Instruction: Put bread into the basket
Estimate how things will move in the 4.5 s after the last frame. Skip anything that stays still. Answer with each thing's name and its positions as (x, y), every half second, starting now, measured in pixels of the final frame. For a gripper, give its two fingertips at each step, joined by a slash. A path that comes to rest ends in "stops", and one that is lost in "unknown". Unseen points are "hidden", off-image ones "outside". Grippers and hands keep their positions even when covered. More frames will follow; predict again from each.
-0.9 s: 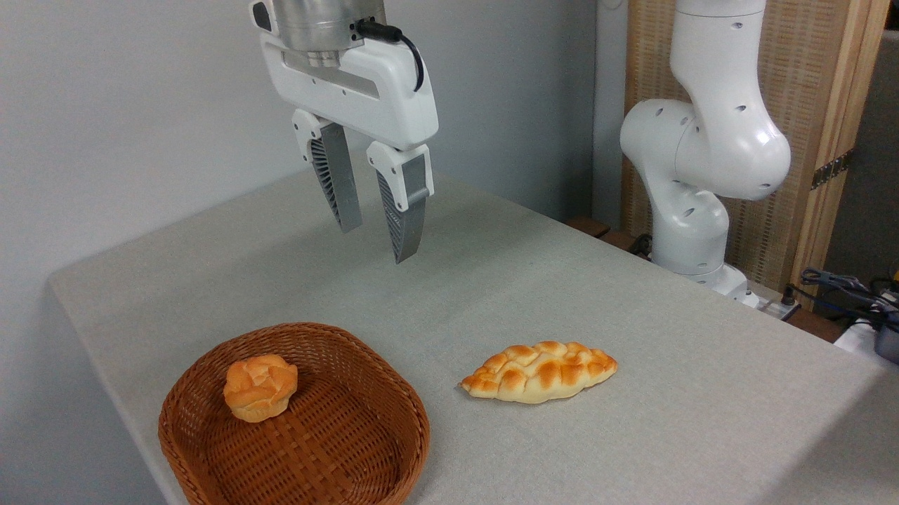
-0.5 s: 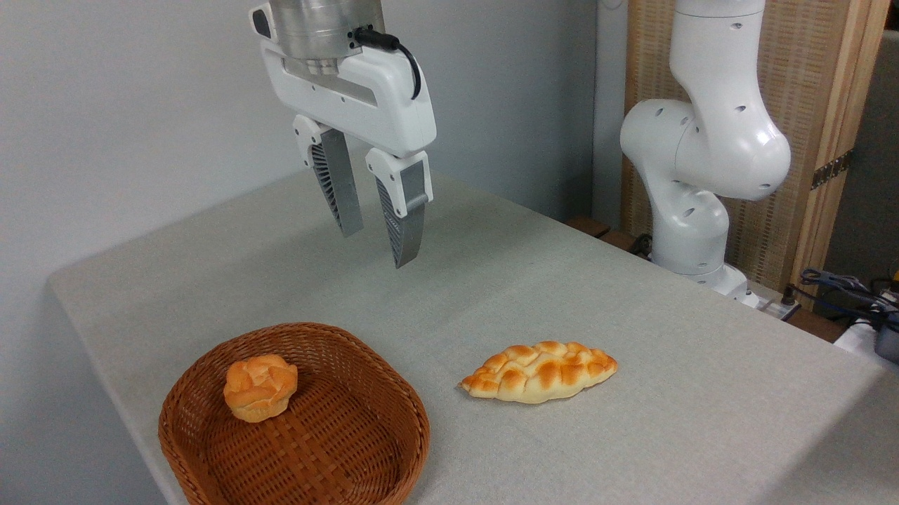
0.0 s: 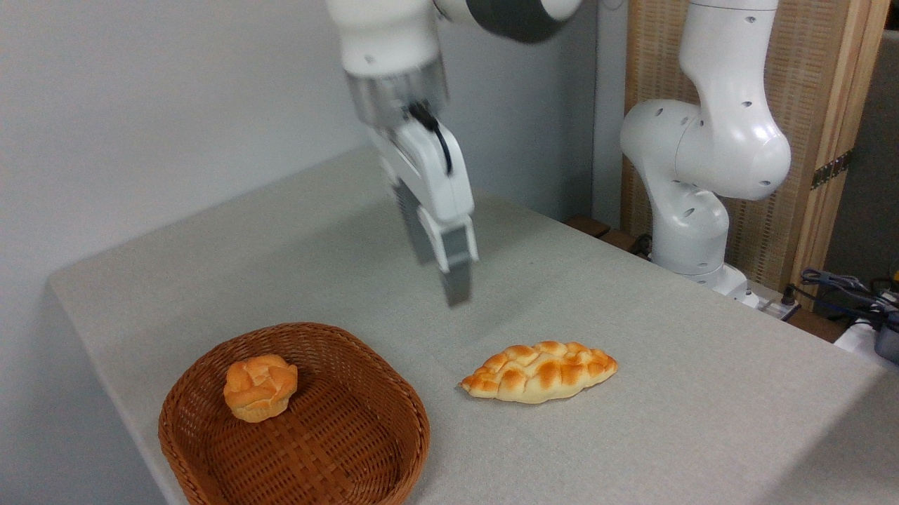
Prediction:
long braided bread: (539, 372) (539, 372) (539, 373) (539, 372) (513, 339) (372, 357) (283, 398) (279, 449) stops
robot gripper: (426, 262)/(459, 304) (502, 333)/(515, 376) (525, 348)/(534, 391) (527, 356)/(531, 380) (504, 318)/(507, 337) (370, 336)/(379, 355) (283, 344)/(301, 372) (289, 314)/(321, 355) (323, 265)/(366, 304) (341, 251)/(386, 288)

